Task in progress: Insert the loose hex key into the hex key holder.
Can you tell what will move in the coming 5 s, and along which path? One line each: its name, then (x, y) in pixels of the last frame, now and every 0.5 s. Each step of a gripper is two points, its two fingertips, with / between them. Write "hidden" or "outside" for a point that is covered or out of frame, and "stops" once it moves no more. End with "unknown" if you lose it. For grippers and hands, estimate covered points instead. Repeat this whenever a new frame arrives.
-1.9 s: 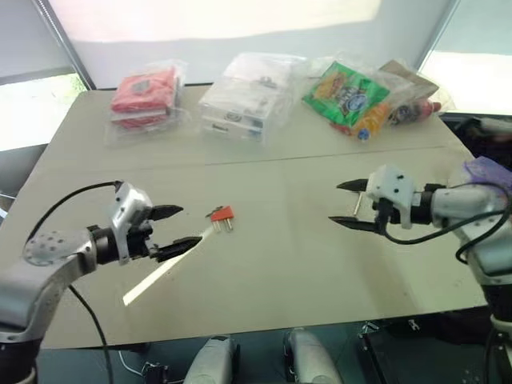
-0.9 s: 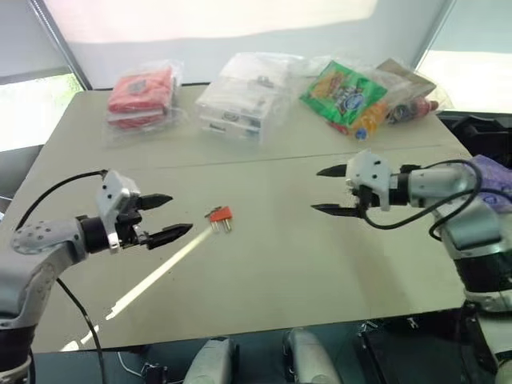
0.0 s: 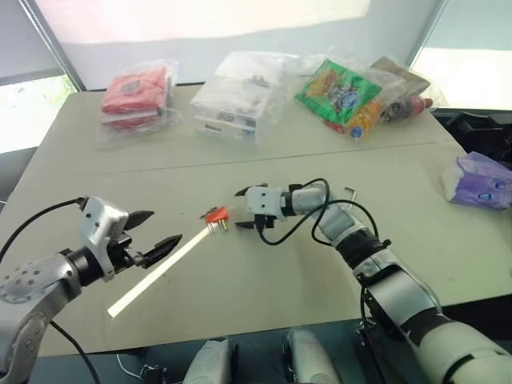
red hex key holder with keys: (216, 217) (213, 217) (211, 218) (208, 219) (203, 220) (222, 198) (238, 163) (236, 166) stops
left gripper: (154, 212)/(182, 234) (154, 214)/(183, 235) (154, 212)/(183, 233) (152, 210)/(182, 232) (149, 212)/(180, 233) (161, 196)/(190, 217) (206, 155)/(228, 175) (225, 148)/(244, 168) (234, 154)/(247, 164) stops
right gripper: (234, 195)/(234, 224) (224, 196)/(222, 225) (220, 198)/(218, 225) (218, 201)/(216, 225) (213, 207)/(210, 224) (229, 189)/(229, 203) (248, 152)/(248, 168) (246, 154)/(247, 172) (247, 155)/(248, 174) (248, 154)/(249, 172) (279, 154)/(272, 177)

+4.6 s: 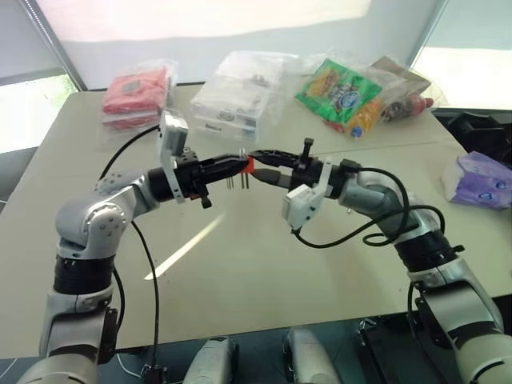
red hex key holder with keys: (239, 166) (234, 166) (230, 166) (232, 169) (234, 170) (232, 170) (235, 164) (239, 155) (239, 152) stops
silver L-shaped hex key: (351, 199) (352, 200) (353, 200) (351, 199) (352, 200) (352, 198) (279, 115) (251, 111) (251, 118) (252, 118) (251, 114)
left gripper: (240, 156)/(249, 162) (236, 157)/(245, 164) (232, 158)/(241, 165) (234, 162)/(242, 168) (236, 164)/(244, 170) (234, 163)/(242, 169) (238, 157)/(245, 162) (241, 147)/(248, 152) (242, 144)/(249, 149) stops
right gripper: (249, 154)/(250, 172) (287, 154)/(277, 178) (325, 154)/(305, 185) (343, 155)/(337, 186) (336, 166)/(334, 201) (337, 163)/(335, 188) (277, 109)/(275, 116) (253, 108)/(248, 112) (253, 115)/(249, 119) (254, 115)/(250, 118) (253, 111)/(248, 114)

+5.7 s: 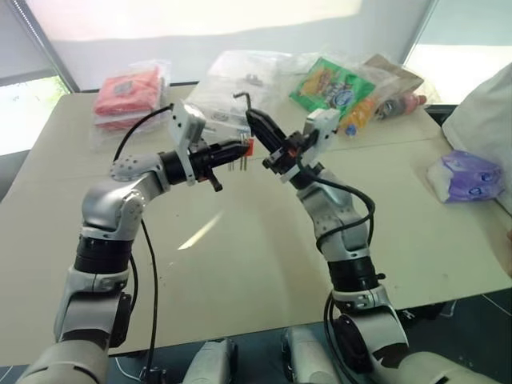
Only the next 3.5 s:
red hex key holder with keys: (240, 150) (241, 148) (241, 148) (241, 148) (241, 148) (247, 152) (264, 165) (280, 177)
silver L-shaped hex key: (248, 111) (244, 116) (248, 115) (249, 113) (248, 113) (255, 124) (271, 151) (288, 177)
left gripper: (242, 142)/(250, 147) (243, 140)/(250, 146) (243, 140)/(251, 146) (243, 140)/(251, 145) (243, 140)/(250, 144) (249, 144)/(256, 149) (266, 156)/(272, 161) (283, 168)/(287, 173)
right gripper: (251, 110)/(246, 113) (248, 114)/(243, 118) (252, 112)/(246, 115) (253, 111)/(247, 114) (251, 111)/(246, 114) (264, 119)/(257, 124) (296, 139)/(285, 146) (329, 159)/(314, 169)

